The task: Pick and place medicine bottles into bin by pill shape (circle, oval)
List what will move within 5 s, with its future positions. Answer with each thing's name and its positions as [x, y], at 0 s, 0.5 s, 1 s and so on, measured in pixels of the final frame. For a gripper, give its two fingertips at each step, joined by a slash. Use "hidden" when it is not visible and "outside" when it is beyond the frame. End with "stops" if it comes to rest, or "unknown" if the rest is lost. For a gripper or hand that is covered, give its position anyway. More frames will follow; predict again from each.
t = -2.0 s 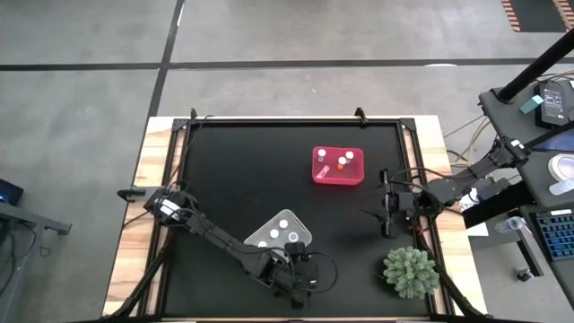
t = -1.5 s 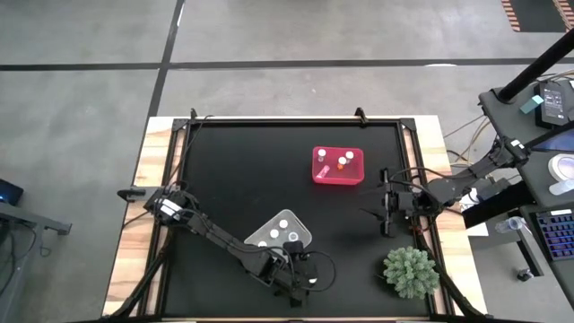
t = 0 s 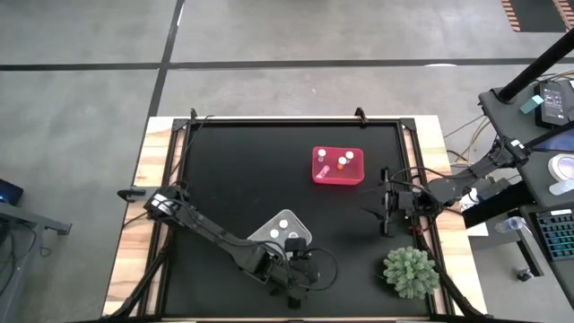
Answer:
left gripper: [287, 276]/[287, 284] [281, 264]/[282, 271] [274, 252]/[276, 259] [269, 248]/[272, 255] [269, 249]/[272, 256] [269, 249]/[272, 256] [269, 249]/[272, 256] [273, 244]/[275, 251] [276, 239]/[279, 246] stops

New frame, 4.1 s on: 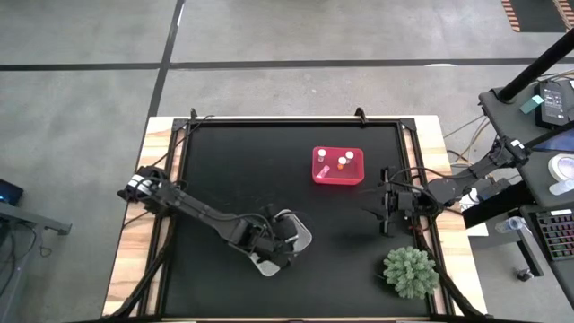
left gripper: [277, 238]/[280, 245] [278, 238]/[281, 246] [280, 239]/[282, 247] [282, 234]/[284, 245] [285, 229]/[287, 242] [272, 205]/[272, 218] [255, 181]/[254, 190] [240, 169]/[237, 175] [229, 170]/[228, 175] [225, 172]/[225, 177] [224, 174]/[223, 179]
right gripper: [359, 192]/[360, 207] [359, 192]/[360, 207] [359, 192]/[360, 207] [359, 192]/[360, 208] [360, 193]/[361, 208] [367, 180]/[366, 196] [369, 162]/[365, 177] [370, 151]/[366, 161] [377, 155]/[375, 163] [373, 160]/[372, 169] [369, 165]/[368, 174]

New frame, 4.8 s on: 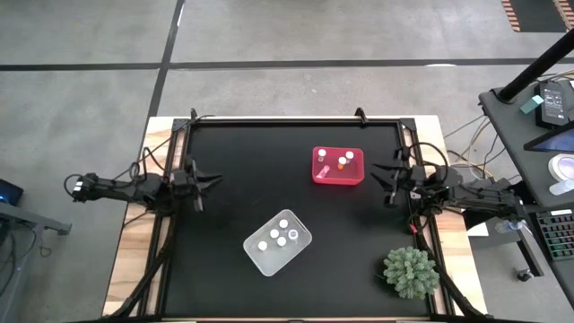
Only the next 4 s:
right gripper: [371, 163]/[370, 172] [366, 169]/[365, 177] [362, 174]/[361, 181] [362, 174]/[361, 181] [365, 170]/[363, 177] stops

